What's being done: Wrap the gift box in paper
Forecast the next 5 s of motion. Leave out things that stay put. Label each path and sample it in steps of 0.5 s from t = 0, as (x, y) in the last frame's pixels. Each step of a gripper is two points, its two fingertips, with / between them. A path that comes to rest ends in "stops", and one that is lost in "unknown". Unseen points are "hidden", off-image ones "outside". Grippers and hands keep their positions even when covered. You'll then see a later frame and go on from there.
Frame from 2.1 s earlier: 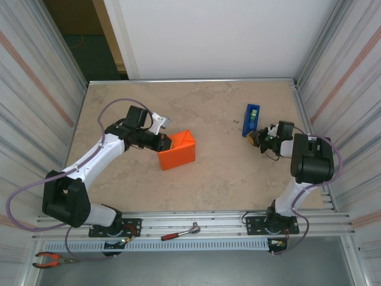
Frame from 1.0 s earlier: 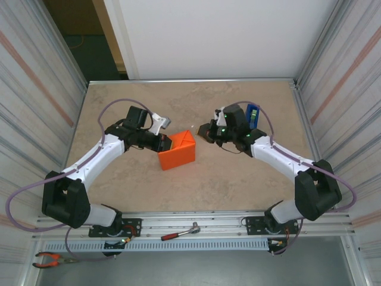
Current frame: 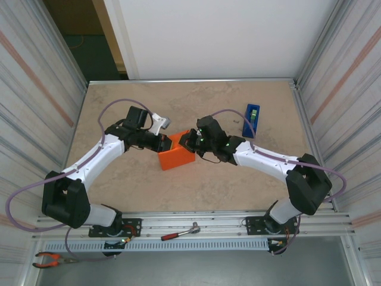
robot's left gripper: (173, 146)/(173, 146) (174, 146)/(174, 146) (174, 146)/(174, 146) (170, 136)/(171, 136) (177, 134)/(177, 134) (177, 137)/(177, 137) (174, 136)/(175, 136) (173, 146)/(173, 146) stops

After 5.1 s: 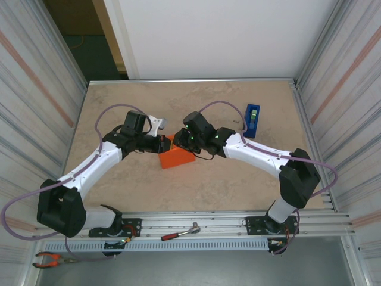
robot's left gripper: (172, 146)/(173, 146) (172, 146)/(172, 146) (173, 145)/(173, 145) (173, 145)/(173, 145) (173, 144)/(173, 145) (173, 145)/(174, 145) (174, 135)/(175, 135) (173, 142)/(173, 142) stops
robot's right gripper: (175, 141)/(179, 143) (174, 141)/(180, 143) (182, 137)/(185, 138) (176, 133)/(176, 134) (176, 132)/(177, 132) (177, 136)/(177, 136) (177, 136)/(177, 136) (177, 137)/(177, 137) (177, 140)/(177, 140) (174, 148)/(175, 149) (178, 154)/(179, 154)

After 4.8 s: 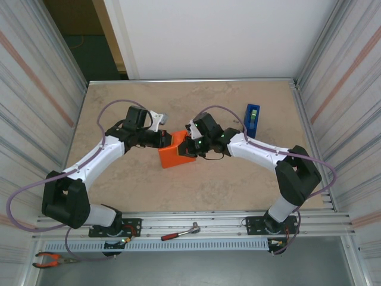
orange wrapped gift box: (177, 148) (177, 148) (177, 148) (177, 148) (177, 148) (177, 148) (177, 148) (177, 148) (177, 148) (174, 138) (171, 128)
robot's left gripper: (173, 141)/(173, 141) (173, 141)/(173, 141) (173, 141)/(173, 141) (173, 141)/(173, 141) (173, 141)/(173, 141) (173, 140)/(173, 140) (159, 132)/(168, 133) (147, 159)/(163, 159) (148, 160)/(166, 158) (138, 123)/(154, 119) (108, 133)/(127, 128)
robot's right gripper: (178, 153)/(178, 153) (177, 151)/(177, 151) (178, 154)/(178, 154) (188, 147)/(188, 147) (180, 131)/(180, 131) (184, 134)/(184, 134) (188, 125)/(194, 128) (196, 145)/(210, 148) (187, 151)/(202, 153) (196, 121)/(212, 127) (258, 123)/(278, 130)

